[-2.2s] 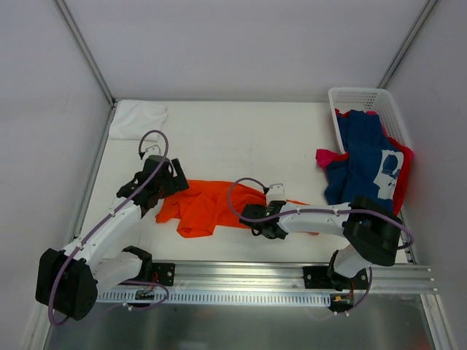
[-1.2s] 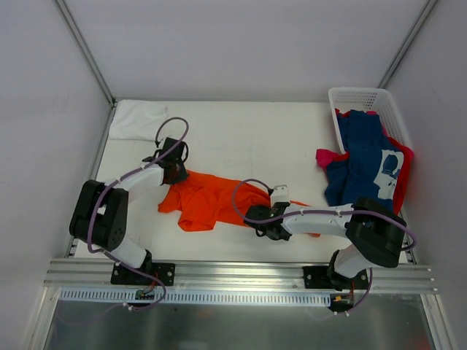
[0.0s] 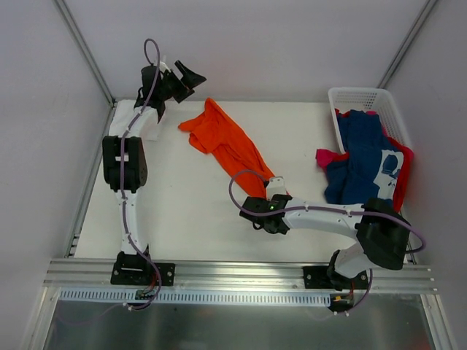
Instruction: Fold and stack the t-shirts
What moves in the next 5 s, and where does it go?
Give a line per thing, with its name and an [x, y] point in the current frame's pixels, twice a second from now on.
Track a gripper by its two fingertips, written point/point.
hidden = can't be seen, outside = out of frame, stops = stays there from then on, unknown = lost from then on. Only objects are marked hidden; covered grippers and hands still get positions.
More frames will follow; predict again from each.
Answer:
orange t-shirt: [238, 157] [238, 157] [235, 158] [211, 165] [203, 172] [206, 172] [207, 172] [207, 172] [207, 172] [207, 172] [209, 175]
robot's left gripper: [194, 91]/[205, 78] [202, 140]/[214, 128] [201, 167]/[215, 157] [194, 173]/[209, 163] [187, 172]/[204, 165] [185, 173]/[203, 167] [184, 172]/[201, 165] [181, 175]/[199, 169] [177, 183]/[197, 177] [173, 184]/[193, 177] [173, 182]/[193, 175]
robot's right gripper: [284, 218]/[284, 218] [278, 185]/[278, 185] [273, 187]/[273, 187] [208, 208]/[208, 208] [202, 214]/[202, 214] [200, 211]/[222, 211] [212, 216]/[236, 213] [197, 206]/[223, 201] [189, 224]/[212, 220] [196, 222]/[196, 222] [219, 224]/[219, 224]

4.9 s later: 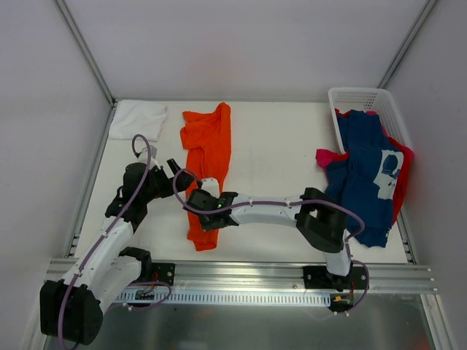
orange t-shirt: [207, 172] [220, 186] [219, 186] [218, 187] [216, 189] [215, 190] [216, 192] [217, 196] stops
robot's left gripper: [173, 183]/[193, 176] [173, 181]/[193, 175] [173, 182]/[193, 175] [174, 182]/[193, 176] [174, 183]/[193, 176] [177, 176]/[196, 171] [195, 207]/[213, 202] [198, 248]/[220, 248] [189, 235]/[214, 236] [191, 171]/[215, 170] [216, 151]/[231, 152]
robot's right gripper: [208, 224]/[208, 224] [262, 206]/[262, 206] [261, 212]/[261, 212] [220, 232]/[220, 232] [215, 253]/[239, 243] [215, 223]/[243, 213] [254, 210]/[280, 207] [242, 245]/[266, 241] [237, 251]/[262, 246] [242, 245]/[267, 241] [258, 244]/[279, 241]

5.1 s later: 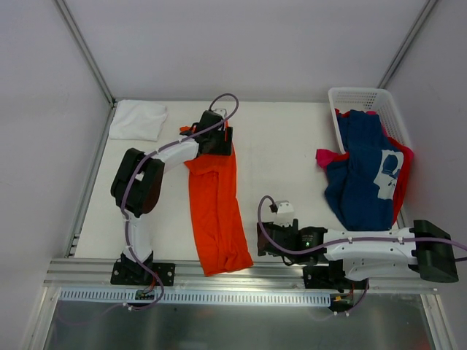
orange t-shirt: [217, 197] [217, 191] [217, 180] [217, 172] stops
robot's left gripper: [217, 150]/[230, 151] [198, 150]/[212, 151] [202, 135]/[224, 134] [209, 117]/[231, 117] [169, 153]/[196, 149] [172, 222]/[197, 217] [186, 224]/[207, 217] [196, 228]/[216, 222] [193, 234]/[212, 228] [192, 236]/[205, 231] [202, 231]/[205, 230]
robot's right gripper: [258, 244]/[280, 241] [263, 239]/[283, 237] [276, 239]/[295, 238] [277, 240]/[298, 239] [253, 219]/[277, 217] [236, 213]/[253, 215] [230, 230]/[245, 232] [232, 234]/[238, 235] stops

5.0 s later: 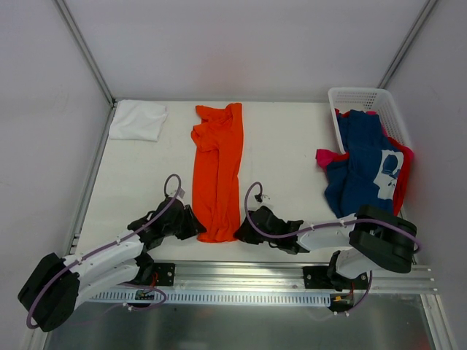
orange t-shirt: [217, 172] [218, 176] [218, 176] [218, 168] [217, 159] [216, 156] [215, 153] stops
robot's left gripper: [202, 231]/[205, 230] [202, 234]/[203, 234] [201, 235]/[202, 235] [209, 211]/[210, 211] [208, 184]/[209, 184] [203, 175]/[204, 175] [205, 166]/[206, 166] [205, 154]/[206, 153] [195, 159]/[216, 152] [187, 140]/[210, 133] [167, 169]/[191, 161]
robot's right gripper: [234, 234]/[235, 235] [239, 239]/[239, 239] [244, 235]/[245, 235] [242, 216]/[243, 216] [242, 189]/[243, 189] [228, 177]/[229, 177] [232, 168]/[232, 168] [234, 156]/[237, 156] [226, 164]/[248, 166] [220, 156]/[243, 154] [213, 165]/[216, 164]

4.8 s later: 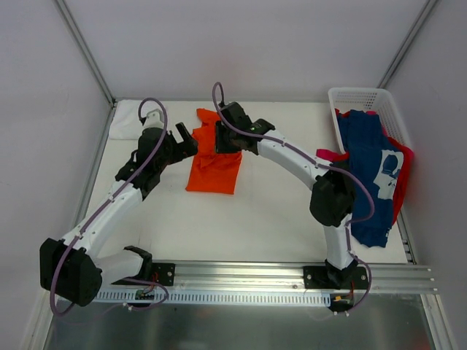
orange t-shirt: [215, 152] [215, 152] [215, 152] [216, 150] [216, 146] [221, 140] [225, 135] stops
robot's left gripper: [172, 149]/[196, 141] [161, 175]/[185, 167] [161, 180]/[184, 172] [161, 181]/[184, 173] [162, 183]/[185, 175] [161, 183]/[185, 175] [163, 186]/[186, 178] [195, 181]/[215, 176] [188, 173]/[208, 165] [187, 172]/[205, 163] [189, 169]/[204, 160]
robot's right gripper: [215, 151]/[220, 151] [210, 168]/[212, 168] [213, 169]/[214, 169] [220, 170]/[220, 170] [214, 158]/[216, 158] [208, 133]/[228, 135] [216, 113]/[241, 112] [241, 180]/[262, 181] [239, 174]/[257, 179] [229, 159]/[244, 165] [238, 166]/[238, 166]

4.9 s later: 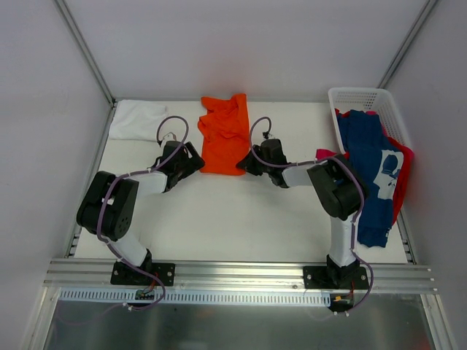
orange t-shirt: [225, 135] [225, 135] [225, 135] [224, 140] [219, 153] [213, 154] [210, 153] [209, 151] [212, 147] [212, 145] [212, 142]
robot's left gripper: [187, 170]/[203, 161] [198, 167]/[210, 156] [204, 166]/[209, 161] [205, 170]/[206, 169] [204, 168]/[205, 168] [196, 170]/[197, 169] [194, 148]/[195, 147] [192, 137]/[193, 137] [192, 129]/[193, 129] [185, 129]/[202, 118] [164, 99]/[184, 86]
robot's right gripper: [237, 165]/[238, 166] [238, 166]/[238, 166] [238, 166]/[238, 166] [239, 170]/[239, 170] [235, 181]/[235, 181] [232, 167]/[232, 167] [224, 146]/[224, 146] [225, 134]/[225, 134] [221, 121]/[238, 129] [227, 130]/[244, 137] [237, 104]/[261, 108]

